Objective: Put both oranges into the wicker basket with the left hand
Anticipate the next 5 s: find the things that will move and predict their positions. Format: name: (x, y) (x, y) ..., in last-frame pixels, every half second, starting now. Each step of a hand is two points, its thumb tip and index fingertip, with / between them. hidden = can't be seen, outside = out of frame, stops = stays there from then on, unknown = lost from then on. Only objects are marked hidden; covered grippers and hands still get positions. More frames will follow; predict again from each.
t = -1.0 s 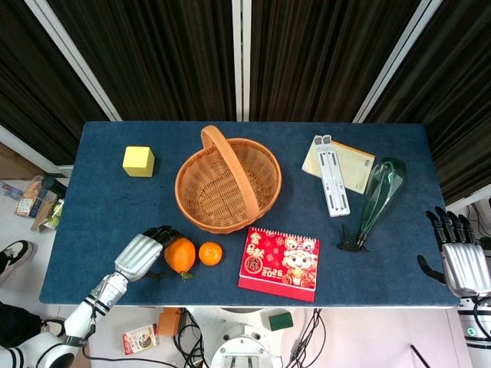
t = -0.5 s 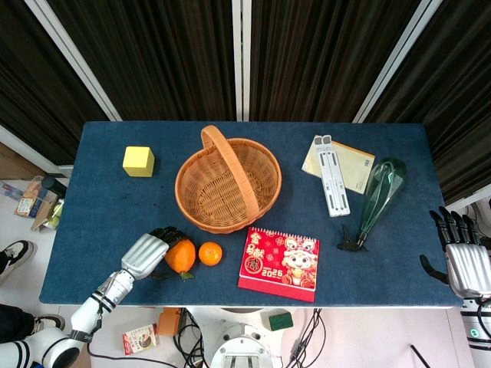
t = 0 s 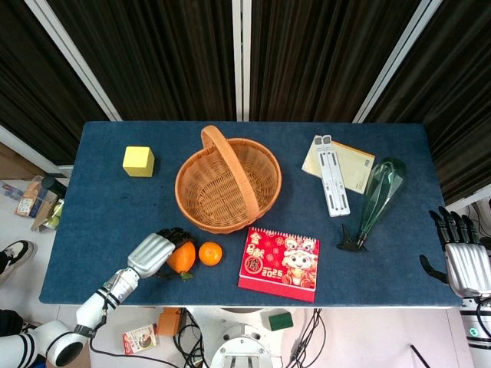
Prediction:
large orange with leaf: (181, 256) (180, 258) (158, 235) (178, 204) (207, 186) (228, 182) (235, 185) (241, 188) stops
left robot hand: (175, 274)/(196, 241) (173, 273)/(193, 247) (154, 253)/(168, 222) (176, 221)/(187, 189) (205, 202)/(215, 172) (224, 195)/(230, 166) (223, 193)/(230, 164) (196, 200)/(206, 169) (163, 224)/(172, 198) (160, 264)/(169, 241) (190, 268)/(204, 242)

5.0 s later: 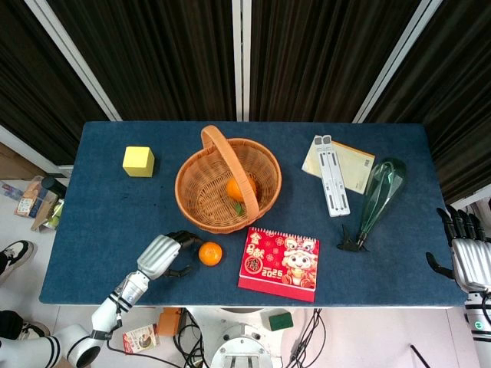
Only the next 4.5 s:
small round orange: (210, 254) (213, 255) (211, 256) (208, 257) (192, 233) (188, 194) (207, 189) (212, 193) stops
left robot hand: (190, 268)/(204, 242) (203, 269)/(215, 242) (208, 271)/(221, 247) (204, 274)/(220, 248) (191, 250)/(203, 223) (192, 210)/(199, 185) (211, 201)/(219, 176) (205, 205)/(216, 174) (156, 232)/(164, 195) (102, 264)/(105, 219)

